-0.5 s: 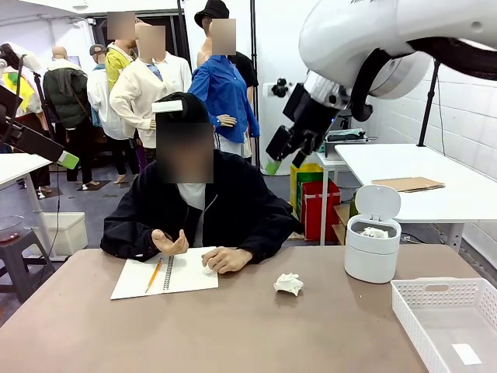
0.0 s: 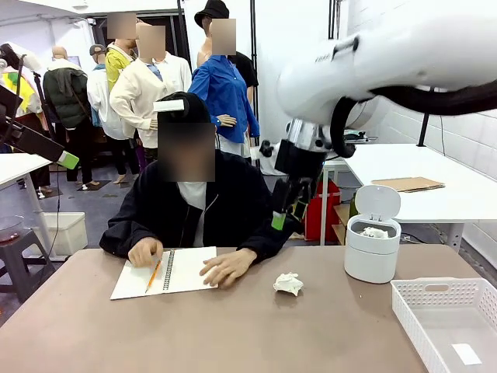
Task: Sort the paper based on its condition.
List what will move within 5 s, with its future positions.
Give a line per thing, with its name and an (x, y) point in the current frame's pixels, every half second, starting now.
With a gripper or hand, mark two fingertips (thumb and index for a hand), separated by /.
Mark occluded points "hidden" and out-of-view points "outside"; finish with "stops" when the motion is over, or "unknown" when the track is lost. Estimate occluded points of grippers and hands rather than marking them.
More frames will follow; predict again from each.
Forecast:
crumpled white paper: (288, 284) (288, 284) (288, 284) (288, 284) (288, 284) (288, 284) (289, 281) (290, 278) (304, 236) (329, 206) (365, 207)
orange pencil: (154, 275) (158, 264) (162, 252) (168, 249) (169, 251) (170, 251) (169, 251) (167, 251) (159, 251) stops
white spiral notebook: (167, 273) (157, 272) (146, 272) stops
hand on the left: (159, 257)/(151, 263) (165, 255)/(164, 262) (170, 252)/(177, 261) (175, 252)/(180, 260) (178, 253)/(182, 260) (179, 253)/(183, 261) (177, 253)/(181, 261) (175, 253)/(179, 262) (166, 252)/(172, 261) stops
hand on the right: (203, 262)/(200, 274) (198, 265)/(193, 279) (193, 268)/(186, 284) (191, 269)/(183, 284) stops
robot's right gripper: (297, 218)/(276, 226) (300, 227)/(281, 241) (299, 228)/(281, 242) (298, 246)/(281, 260) (298, 270)/(285, 287) (294, 281)/(283, 299) (292, 283)/(282, 300) (293, 281)/(287, 287) (304, 243)/(300, 247) (331, 209)/(326, 212) (368, 210)/(361, 213)

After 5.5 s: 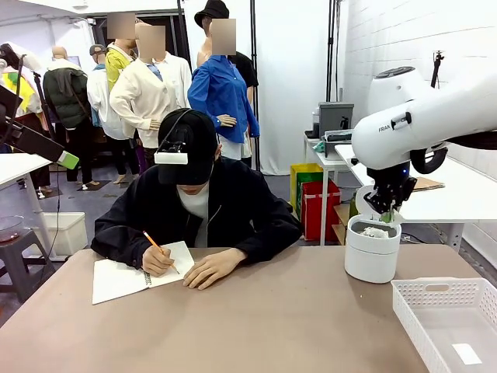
crumpled white paper: (388, 215) (390, 226) (391, 224) stops
robot's right gripper: (394, 218)/(386, 221) (397, 223)/(382, 231) (396, 205)/(369, 220) (377, 197)/(350, 210) (351, 196)/(324, 207) (356, 199)/(329, 209) (356, 199)/(329, 209) (337, 188)/(309, 196) (320, 160)/(291, 164) (301, 134)/(275, 139) (298, 133)/(272, 138)

